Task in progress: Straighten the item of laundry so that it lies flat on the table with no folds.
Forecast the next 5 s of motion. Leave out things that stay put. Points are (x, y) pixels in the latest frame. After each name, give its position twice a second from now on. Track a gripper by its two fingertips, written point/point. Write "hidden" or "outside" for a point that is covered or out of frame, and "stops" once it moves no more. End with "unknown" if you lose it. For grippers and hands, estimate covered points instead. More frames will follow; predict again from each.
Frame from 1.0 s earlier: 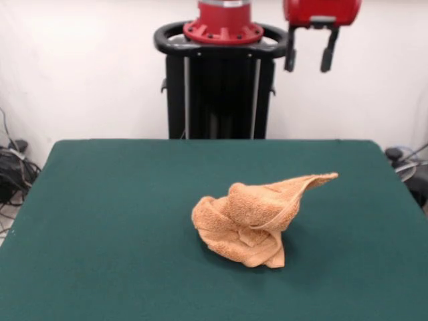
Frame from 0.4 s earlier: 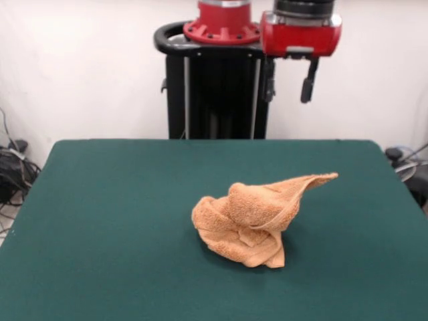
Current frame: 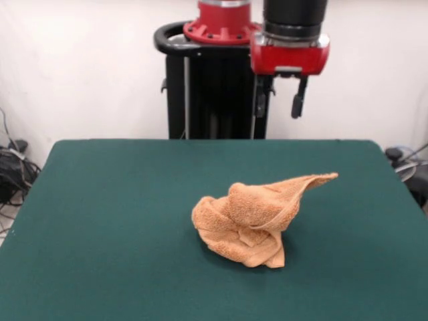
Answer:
gripper: (294, 114)/(268, 114) (288, 137)/(263, 137) (299, 146)/(275, 146) (323, 140)/(300, 141) (325, 144)/(302, 144) (332, 162)/(307, 162) (340, 194)/(313, 193) (347, 226)/(318, 225) (349, 239)/(320, 237) (350, 240)/(320, 238) (352, 225)/(322, 224)

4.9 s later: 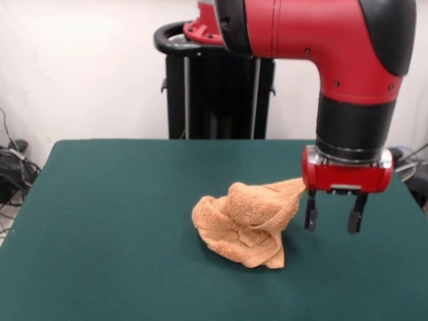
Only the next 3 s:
gripper: (351, 232)/(322, 231) (357, 203)/(328, 202) (354, 199)/(325, 198) (325, 216)/(297, 214) (311, 210)/(285, 208) (315, 202)/(289, 200) (328, 199)/(302, 197)

